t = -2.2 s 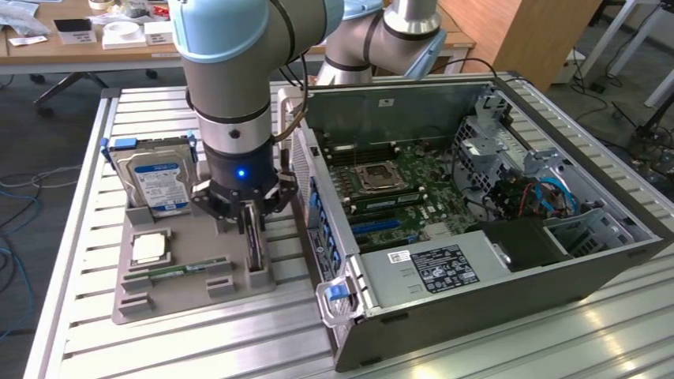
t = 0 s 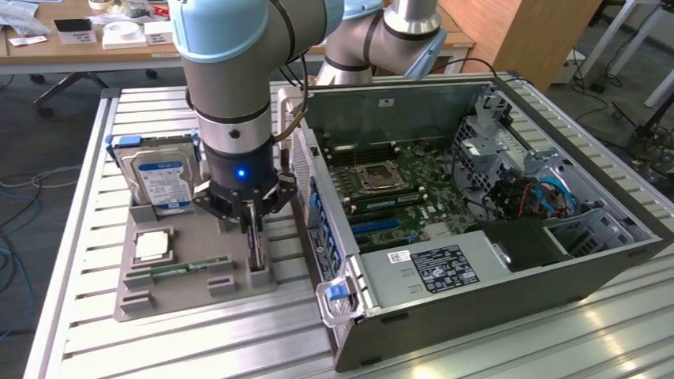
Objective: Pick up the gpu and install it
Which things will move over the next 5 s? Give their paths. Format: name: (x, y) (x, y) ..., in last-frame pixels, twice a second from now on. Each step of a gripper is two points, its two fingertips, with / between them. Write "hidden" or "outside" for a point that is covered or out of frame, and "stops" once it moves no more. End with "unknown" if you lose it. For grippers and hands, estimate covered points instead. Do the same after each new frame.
graphics card: (254, 235) (254, 235) (254, 235) (254, 235) (254, 235) (254, 235) (254, 233) (254, 229) (253, 224) (252, 218) (251, 212)
black two-finger gripper: (244, 233)/(260, 231) (244, 233)/(260, 231) (244, 233)/(260, 231) (244, 233)/(260, 231) (244, 233)/(260, 231) (244, 233)/(260, 231) (244, 231)/(260, 229) (243, 227)/(260, 225) (243, 222)/(260, 219) (242, 216)/(259, 213) (241, 210)/(258, 208)

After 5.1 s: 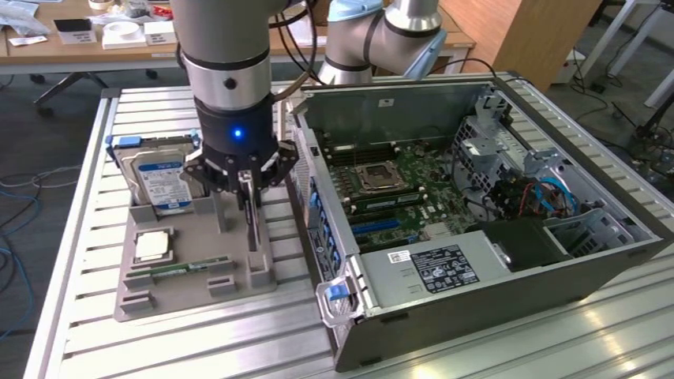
graphics card: (251, 211) (251, 209) (251, 209) (250, 205) (249, 200) (249, 195) (249, 194) (249, 192) (248, 189) (248, 184) (247, 178)
black two-finger gripper: (241, 208)/(258, 206) (241, 207)/(258, 205) (241, 206)/(258, 204) (241, 203)/(257, 201) (240, 198)/(257, 196) (239, 193)/(257, 191) (239, 193)/(257, 191) (239, 191)/(257, 189) (239, 188)/(257, 186) (238, 182)/(256, 180) (238, 177)/(256, 174)

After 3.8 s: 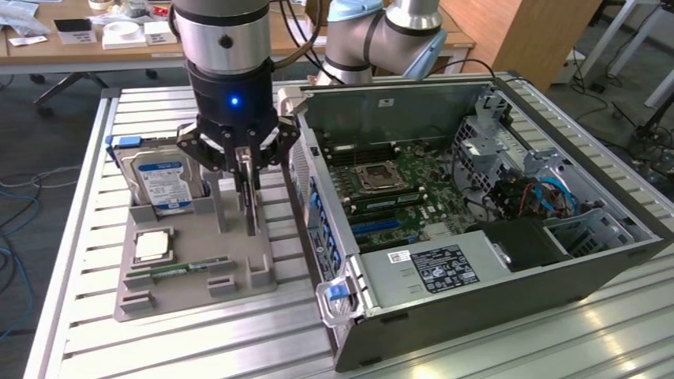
graphics card: (249, 192) (248, 186) (247, 181) (247, 175) (246, 169) (245, 161) (245, 156) (244, 151) (244, 146) stops
black two-finger gripper: (239, 191)/(257, 188) (238, 185)/(256, 183) (238, 179)/(256, 177) (237, 173)/(255, 171) (236, 167)/(255, 165) (235, 159)/(255, 157) (234, 154)/(254, 152) (234, 149)/(254, 147) (234, 145)/(254, 143) stops

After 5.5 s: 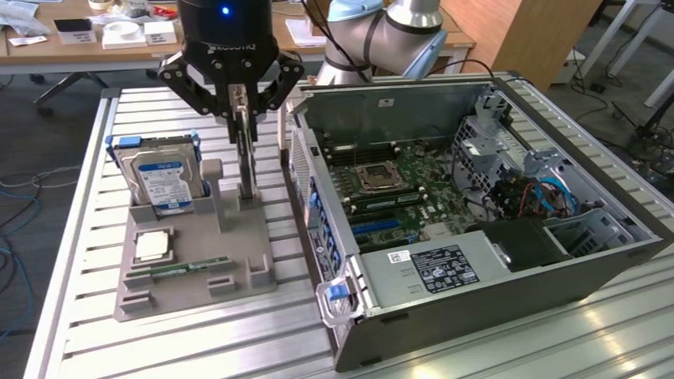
graphics card: (244, 143) (244, 142) (246, 140) (250, 139) (254, 137) (259, 135) (267, 134) (276, 132) (286, 130) (298, 127) (312, 125)
black two-finger gripper: (234, 142)/(254, 140) (234, 141)/(254, 139) (235, 141)/(255, 138) (239, 139)/(259, 137) (243, 138)/(262, 136) (247, 137)/(267, 134) (256, 135)/(276, 133) (265, 134)/(284, 131) (275, 132)/(294, 130) (286, 130)/(306, 127) (300, 128)/(320, 126)

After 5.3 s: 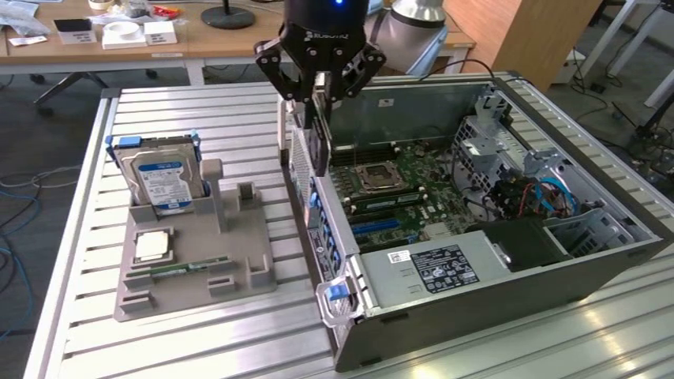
graphics card: (320, 124) (335, 123) (349, 121) (363, 119) (376, 118) (386, 117) (396, 116) (405, 115) (412, 114) (417, 114) (419, 113)
black two-finger gripper: (309, 127)/(327, 125) (324, 126)/(342, 124) (339, 124)/(357, 122) (353, 123)/(371, 120) (366, 121)/(383, 119) (377, 120)/(393, 118) (387, 119)/(403, 117) (397, 118)/(413, 116) (404, 117)/(419, 115) (409, 117)/(424, 115) (412, 116)/(426, 114)

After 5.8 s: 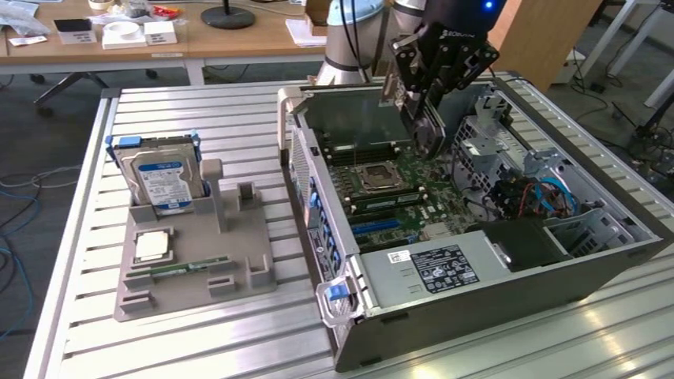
graphics card: (422, 113) (432, 111) (442, 111) (450, 109) (458, 108) (467, 107) (476, 106) (483, 105) (488, 104) stops
black two-finger gripper: (415, 116)/(430, 114) (425, 115)/(439, 112) (436, 114)/(450, 112) (444, 113)/(458, 111) (453, 112)/(466, 110) (462, 112)/(475, 110) (471, 111)/(483, 109) (479, 111)/(492, 108) (484, 109)/(497, 107) stops

